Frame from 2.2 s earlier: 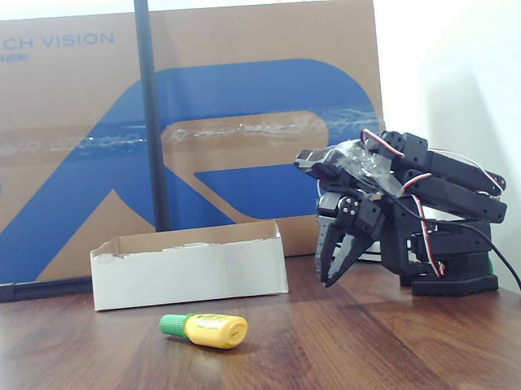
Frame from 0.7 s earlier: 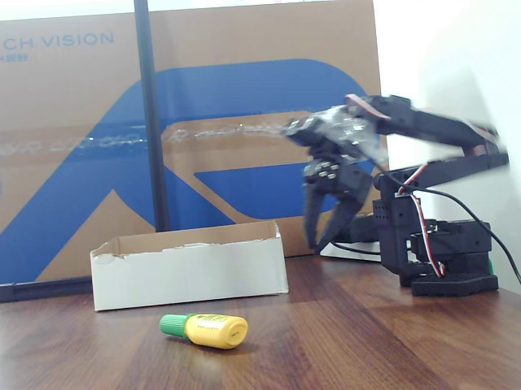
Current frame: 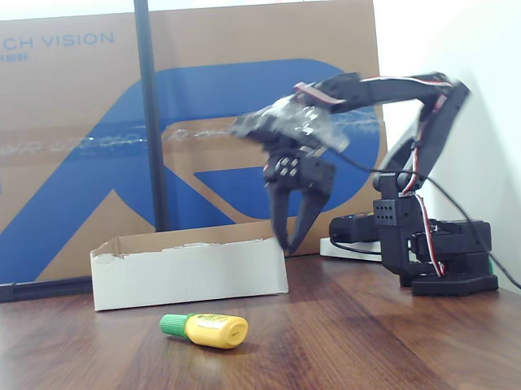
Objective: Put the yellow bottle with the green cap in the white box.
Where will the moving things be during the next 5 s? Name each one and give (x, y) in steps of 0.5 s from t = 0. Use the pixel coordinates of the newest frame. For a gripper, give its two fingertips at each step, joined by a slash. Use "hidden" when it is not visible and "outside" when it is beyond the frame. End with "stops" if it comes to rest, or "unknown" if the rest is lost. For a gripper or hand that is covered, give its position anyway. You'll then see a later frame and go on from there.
black robot gripper: (285, 249)/(291, 254) (252, 274)/(277, 276) (229, 288)/(269, 291) (214, 297)/(264, 302) (199, 305)/(259, 312) (193, 316)/(260, 319) (197, 311)/(258, 312) (201, 306)/(256, 306) (205, 301)/(255, 300) (224, 309)/(264, 304) (224, 312)/(263, 307)

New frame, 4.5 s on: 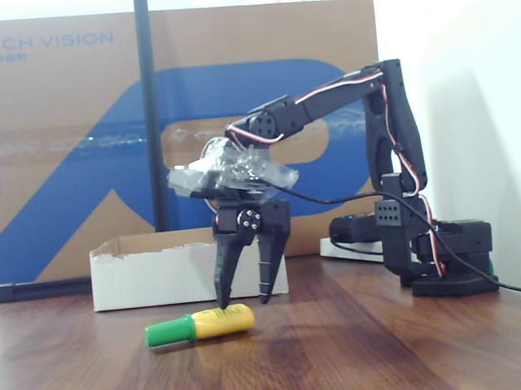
black robot gripper: (224, 309)/(264, 304) (224, 312)/(263, 307) (222, 314)/(261, 309) (214, 310)/(254, 307) (206, 302)/(247, 302) (200, 279)/(243, 284) (194, 269)/(239, 279) (187, 279)/(236, 290) (181, 290)/(234, 302) (182, 302)/(237, 312) (190, 308)/(238, 313)

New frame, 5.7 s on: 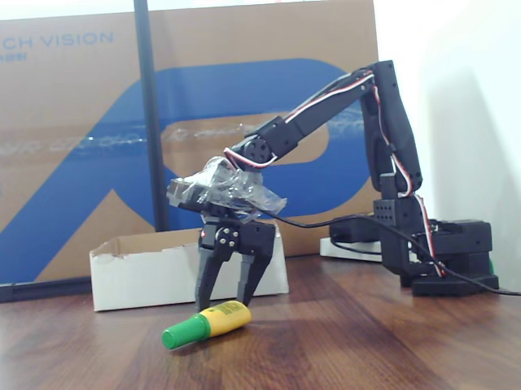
black robot gripper: (202, 317)/(239, 315) (214, 313)/(240, 313) (225, 308)/(241, 310) (234, 305)/(242, 308) (230, 307)/(241, 310) (221, 308)/(231, 311) (212, 309)/(221, 312) (205, 310)/(214, 313) (205, 315)/(216, 316) (205, 319)/(218, 320) (225, 322)/(235, 323)

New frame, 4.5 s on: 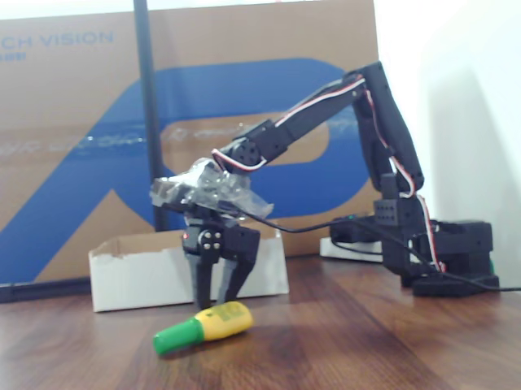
black robot gripper: (205, 319)/(218, 320) (225, 322)/(235, 323) (240, 325)/(249, 325) (238, 324)/(247, 324) (243, 336)/(251, 338) (240, 333)/(248, 335) (237, 330)/(244, 331) (231, 326)/(242, 328) (216, 319)/(241, 324) (200, 312)/(240, 321) (190, 308)/(240, 320)

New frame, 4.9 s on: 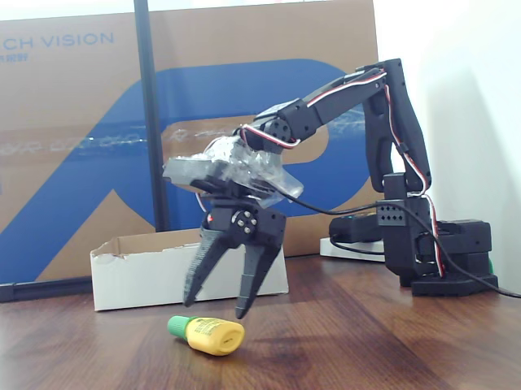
yellow bottle with green cap: (208, 335) (217, 328) (225, 321) (234, 314) (222, 274) (210, 234) (200, 202) hidden hidden hidden hidden
black robot gripper: (187, 306)/(239, 319) (200, 316)/(242, 324) (213, 326)/(244, 330) (225, 336)/(247, 336) (210, 292)/(230, 296) (195, 248)/(214, 255) (184, 213)/(201, 223) (190, 216)/(206, 227) (205, 222)/(218, 234) (252, 246)/(261, 254) (300, 270)/(304, 275)

